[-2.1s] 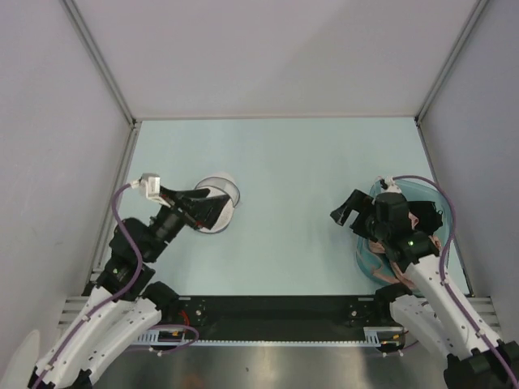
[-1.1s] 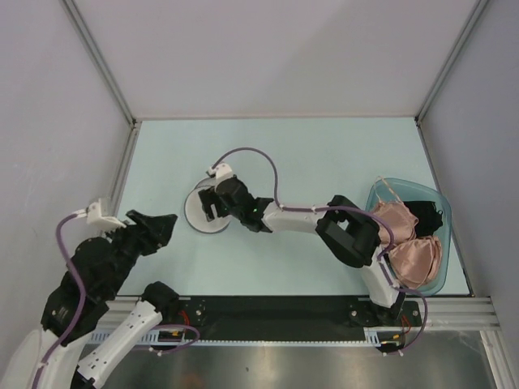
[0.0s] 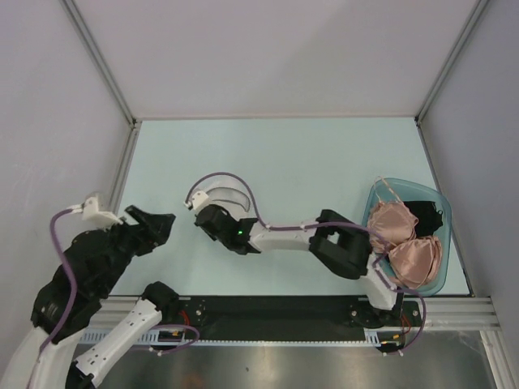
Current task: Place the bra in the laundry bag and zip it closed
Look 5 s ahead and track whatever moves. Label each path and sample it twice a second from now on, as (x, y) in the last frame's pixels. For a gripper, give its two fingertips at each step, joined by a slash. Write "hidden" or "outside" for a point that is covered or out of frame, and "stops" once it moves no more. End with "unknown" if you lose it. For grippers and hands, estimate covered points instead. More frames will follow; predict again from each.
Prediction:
white mesh laundry bag: (225, 205) (243, 232) (248, 242) (251, 238) (242, 234) (234, 231) stops
pink satin bra: (392, 224) (392, 224) (392, 224) (391, 225) (390, 226) (389, 228) (388, 229) (393, 211) (400, 163) (313, 187) (300, 230)
black bra: (417, 219) (417, 219) (417, 219) (417, 219) (417, 219) (417, 219) (417, 219) (414, 220) (405, 224) (406, 224) (412, 220)
robot's left gripper: (154, 222)/(173, 214) (205, 227)/(225, 217) (227, 233)/(240, 227) (226, 223)/(226, 223) (216, 220)/(216, 220) (188, 222)/(192, 219) (171, 212)/(193, 201) (198, 207)/(220, 203) (234, 199)/(253, 202) (243, 200)/(257, 208) (255, 218)/(272, 220)
robot's right gripper: (211, 221)/(211, 221) (252, 232)/(252, 232) (259, 228)/(259, 228) (286, 205)/(286, 205) (321, 186)/(345, 196) (381, 195)/(403, 213) (378, 207)/(397, 218) (403, 209)/(403, 209) (411, 155)/(411, 155) (322, 186)/(322, 186) (306, 222)/(307, 223)

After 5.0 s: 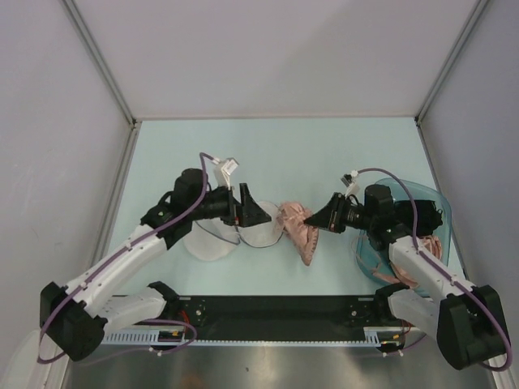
pink satin bra: (299, 230) (316, 237) (327, 232) (325, 231) (325, 230) (325, 228) (307, 228) (285, 263) (284, 278) (285, 269) (288, 260)
robot's left gripper: (254, 215)/(271, 218) (269, 232)/(287, 233) (282, 232)/(298, 233) (277, 227)/(294, 228) (216, 209)/(239, 202) (218, 214)/(241, 212) (235, 197)/(256, 205) (270, 215)/(283, 238) (285, 248)/(289, 270) (293, 252)/(293, 252) (287, 245)/(287, 245)
robot's right gripper: (305, 221)/(307, 222) (317, 220)/(338, 226) (327, 226)/(352, 235) (321, 239)/(339, 261) (329, 230)/(340, 256) (330, 240)/(334, 249) (321, 229)/(321, 229) (294, 251)/(294, 251) (294, 263)/(294, 263) (293, 265)/(305, 248) (310, 260)/(327, 262)

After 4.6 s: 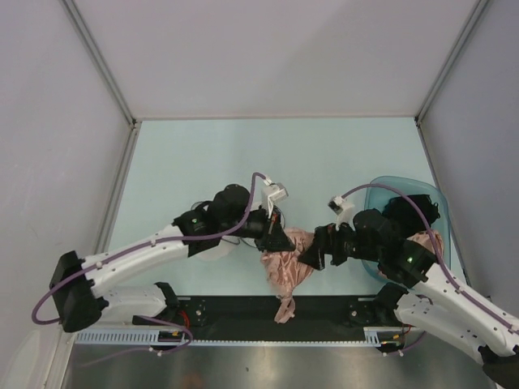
pink satin bra: (288, 263) (287, 259) (286, 257) (285, 258) (287, 248) (287, 227) (279, 214) (276, 221) (276, 232) (276, 230) (266, 211)
robot's left gripper: (294, 247)/(294, 247) (287, 242)/(287, 242) (284, 239)/(291, 240) (281, 239)/(293, 241) (285, 244)/(285, 244) (279, 214)/(279, 214) (271, 207)/(271, 207) (272, 217)/(272, 217) (274, 229)/(274, 229) (263, 221)/(274, 229) (185, 207)/(206, 200)
robot's right gripper: (299, 258)/(317, 249) (303, 265)/(319, 266) (289, 268)/(298, 269) (297, 266)/(297, 266) (307, 253)/(309, 253) (301, 248)/(321, 242) (279, 247)/(291, 248) (277, 235)/(289, 239) (276, 245)/(283, 237) (278, 244)/(278, 243) (273, 224)/(273, 224)

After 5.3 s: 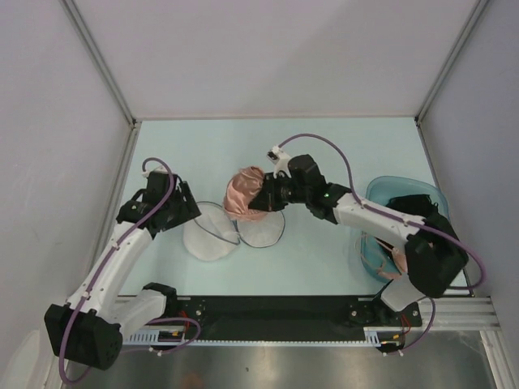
white mesh laundry bag: (232, 230) (232, 230) (227, 233) (230, 238) (243, 247) (255, 254) (259, 257) stops
pink satin bra: (247, 194) (217, 215) (212, 218) (212, 222) (222, 228) (231, 234) (237, 239) (238, 241) stops
robot's left gripper: (179, 221)/(198, 212) (194, 214)/(194, 214) (178, 219)/(200, 209) (157, 232)/(159, 228) (192, 234)/(193, 233) (212, 229)/(218, 224) (201, 224)/(208, 219) (211, 231)/(218, 228) (205, 232)/(217, 225) (207, 235)/(221, 228) (213, 236)/(216, 234)
robot's right gripper: (250, 206)/(250, 206) (222, 226)/(222, 226) (211, 234)/(212, 234) (212, 233)/(212, 233) (221, 241)/(221, 241) (231, 245)/(232, 245) (238, 252)/(238, 252) (238, 253)/(238, 253) (240, 255)/(240, 255) stops

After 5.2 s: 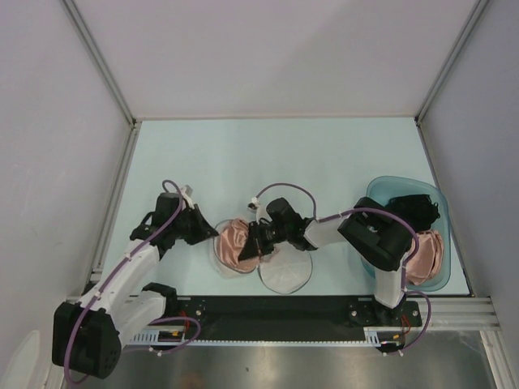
white mesh laundry bag: (261, 258) (251, 257) (263, 256) (270, 256) (269, 256) (268, 256) (268, 255) (264, 248) (258, 234) (267, 229) (262, 226)
pink satin bra: (238, 245) (234, 247) (242, 248) (249, 248) (250, 247) (250, 248) (250, 247) (246, 242) (249, 230) (251, 232) (245, 232)
robot's left gripper: (217, 234)/(217, 234) (230, 233)/(230, 233) (211, 223)/(221, 220) (239, 235)/(244, 235) (268, 245)/(271, 245) (265, 244)/(267, 244) (258, 248)/(259, 248) (254, 243)/(254, 243) (256, 235)/(256, 235) (245, 219)/(263, 219) (265, 214)/(280, 218)
robot's right gripper: (239, 259)/(240, 259) (229, 254)/(230, 254) (232, 256)/(250, 255) (269, 248)/(293, 249) (313, 265)/(333, 273) (314, 268)/(322, 272) (318, 268)/(318, 268) (311, 249)/(311, 249) (302, 220)/(302, 220) (315, 206)/(315, 206) (300, 195)/(300, 195)

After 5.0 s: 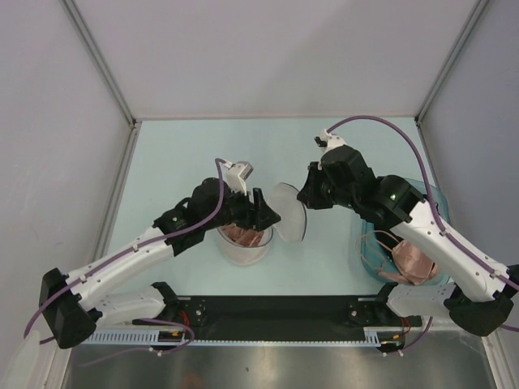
pink satin bra: (414, 260) (414, 260) (414, 260) (414, 260) (414, 260) (413, 259) (408, 251) (395, 216) (360, 171) (325, 167) (331, 165)
robot's left gripper: (265, 214)/(280, 218) (261, 216)/(276, 222) (258, 215)/(275, 223) (243, 215)/(262, 222) (241, 221)/(260, 226) (242, 223)/(260, 229) (240, 220)/(259, 225) (242, 216)/(261, 220) (260, 185)/(275, 193) (285, 148)/(303, 161) (320, 164)/(334, 172)
robot's right gripper: (300, 195)/(300, 195) (302, 194)/(302, 194) (305, 188)/(311, 190) (376, 182)/(394, 203) (381, 216)/(392, 236) (385, 234)/(391, 252) (395, 230)/(395, 230) (410, 184)/(410, 184) (373, 128)/(373, 128) (337, 125)/(337, 125) (331, 135)/(331, 135)

